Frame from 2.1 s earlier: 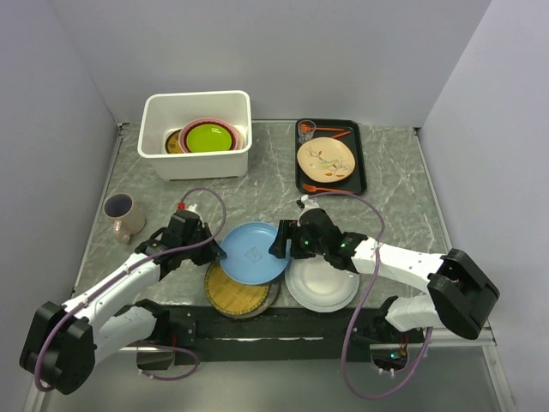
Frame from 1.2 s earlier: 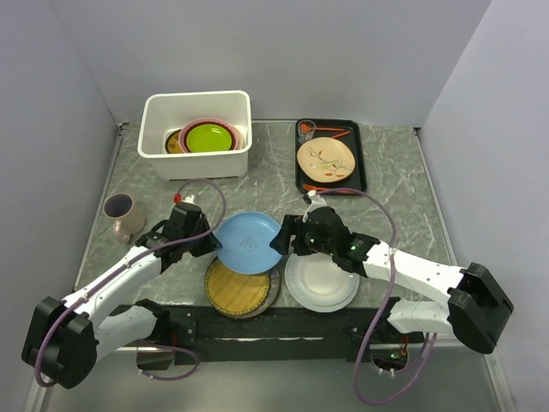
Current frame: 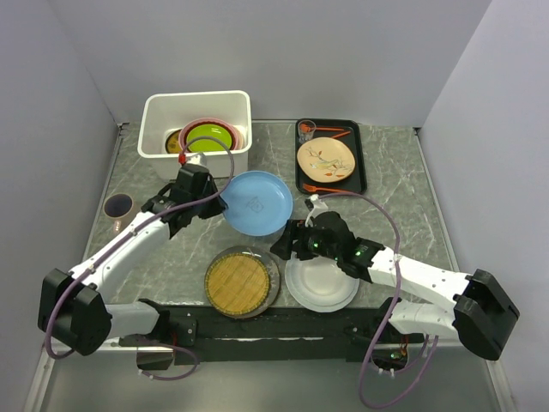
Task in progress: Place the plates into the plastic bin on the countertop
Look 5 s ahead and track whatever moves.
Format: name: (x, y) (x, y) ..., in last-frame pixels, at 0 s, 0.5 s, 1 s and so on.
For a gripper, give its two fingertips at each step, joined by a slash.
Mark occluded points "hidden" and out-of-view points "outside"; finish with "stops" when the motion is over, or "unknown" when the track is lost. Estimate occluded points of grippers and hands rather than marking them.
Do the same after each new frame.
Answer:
blue plate: (256, 203) (262, 181) (255, 156) (247, 143) (243, 127) (229, 115) (218, 112) (213, 115) (211, 123) (205, 133) (206, 135)
robot's left gripper: (226, 205)/(226, 205) (231, 185)/(231, 185) (225, 163)/(225, 163) (218, 149)/(218, 149) (213, 134)/(213, 134) (203, 124)/(203, 124) (192, 126)/(192, 126) (189, 129)/(189, 129) (187, 134)/(187, 134) (179, 140)/(182, 137) (172, 143)/(188, 127)

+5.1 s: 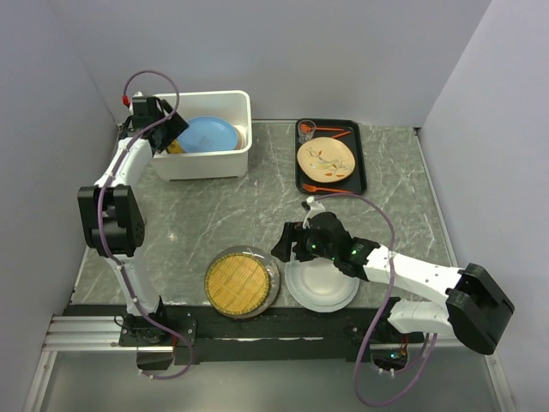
yellow woven plate: (238, 284) (238, 284) (238, 284) (238, 284) (238, 284) (238, 284) (238, 283) (239, 278) (240, 273) (255, 259) (266, 244)
robot's left gripper: (171, 141)/(187, 125) (175, 128)/(192, 114) (197, 154)/(214, 144) (207, 184)/(226, 175) (212, 202)/(231, 194) (211, 203)/(230, 195) (210, 205)/(230, 197) (209, 204)/(228, 196) (206, 210)/(226, 204) (213, 219)/(232, 214) (225, 226)/(240, 224)
robot's right gripper: (272, 251)/(292, 248) (273, 252)/(293, 250) (270, 253)/(289, 251) (262, 264)/(280, 261) (257, 272)/(271, 268) (255, 273)/(266, 270) (258, 275)/(265, 273) (256, 270)/(256, 270) (261, 263)/(261, 263) (279, 248)/(279, 248) (291, 236)/(291, 236)

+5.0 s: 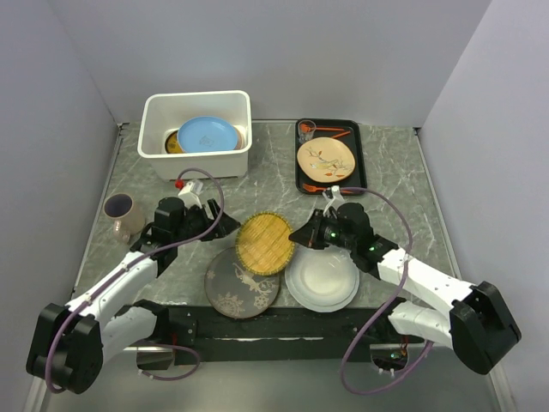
yellow woven plate: (266, 244) (267, 239) (267, 238) (271, 238) (270, 240) (268, 236) (269, 214) (267, 190) (260, 165) (249, 142) (230, 126)
robot's left gripper: (225, 226)/(239, 223) (232, 231)/(244, 229) (242, 234)/(248, 233) (248, 234)/(248, 234) (246, 235)/(246, 235) (244, 234)/(244, 234) (244, 215)/(244, 215) (249, 187)/(249, 187) (247, 163)/(247, 163) (229, 141)/(229, 141) (211, 130)/(211, 130)
robot's right gripper: (291, 236)/(291, 236) (294, 232)/(294, 232) (295, 231)/(295, 231) (298, 233)/(301, 234) (289, 233)/(304, 235) (290, 230)/(306, 232) (290, 231)/(307, 232) (291, 235)/(307, 236) (291, 238)/(307, 239) stops

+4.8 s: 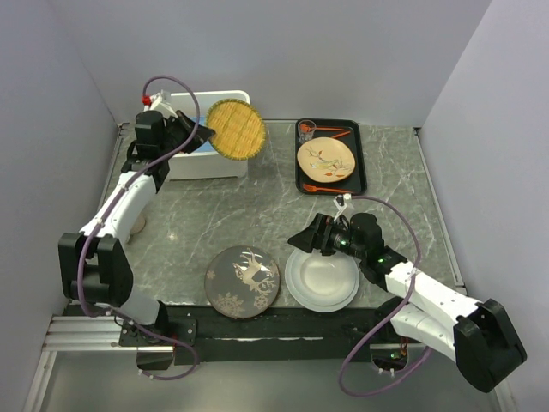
yellow woven plate: (235, 129) (221, 121) (210, 108) (208, 121) (209, 127) (210, 135) stops
robot's left gripper: (214, 131)/(214, 131) (200, 124)/(200, 124) (191, 113)/(191, 113) (190, 123)/(190, 123) (191, 129)/(192, 128) (184, 136)/(198, 119) (177, 127)/(194, 109) (202, 142)/(223, 130) (200, 193)/(220, 182) (201, 241)/(220, 228) (206, 260)/(222, 248)
robot's right gripper: (289, 240)/(305, 241) (288, 240)/(304, 242) (288, 240)/(303, 242) (288, 242)/(303, 244) (288, 243)/(303, 245) (288, 243)/(303, 245) (288, 243)/(303, 245) (288, 244)/(303, 247) (282, 251)/(297, 252) (269, 259)/(287, 259) (261, 266)/(279, 265)

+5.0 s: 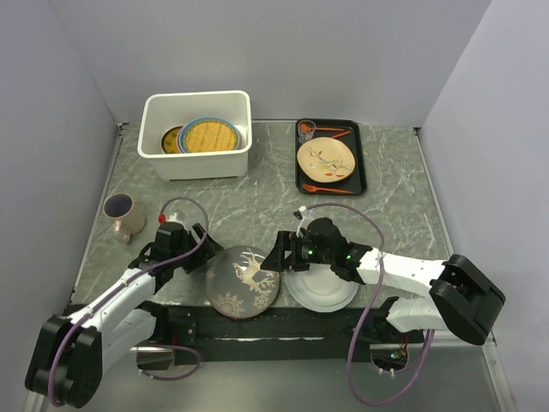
grey reindeer plate: (243, 282) (246, 282) (250, 275) (251, 264) (247, 254) (244, 251) stops
robot's left gripper: (206, 260)/(222, 248) (212, 268)/(222, 260) (222, 264)/(222, 264) (218, 256)/(218, 256) (214, 248)/(214, 248) (210, 247)/(210, 247) (208, 251)/(212, 248) (210, 252)/(218, 246) (218, 243)/(218, 243) stops
robot's right gripper: (261, 266)/(279, 265) (257, 269)/(275, 268) (256, 267)/(275, 267) (257, 267)/(276, 267) (257, 266)/(277, 265) (255, 262)/(276, 262) (260, 249)/(283, 249) (261, 246)/(277, 246) (267, 242)/(282, 242) (258, 245)/(280, 244) (260, 243)/(284, 243)

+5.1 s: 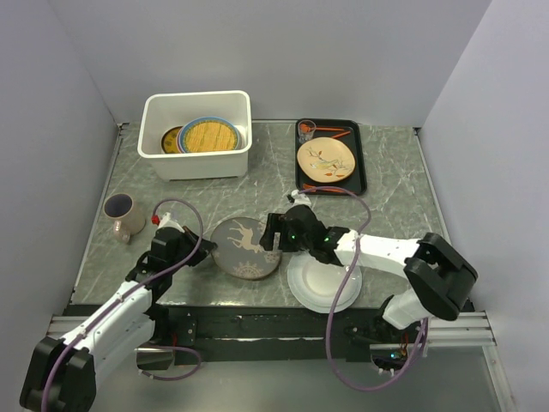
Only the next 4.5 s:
grey reindeer plate: (245, 248) (244, 243) (246, 224) (248, 198) (244, 167) (238, 144) (228, 132) (213, 124) (203, 123) (203, 129)
robot's left gripper: (215, 244)/(215, 244) (213, 236)/(213, 236) (217, 217)/(217, 217) (222, 190)/(222, 190) (217, 161)/(217, 161) (210, 136)/(210, 136) (198, 120)/(198, 120) (183, 120)/(183, 120) (176, 122)/(176, 122) (176, 128)/(176, 128)

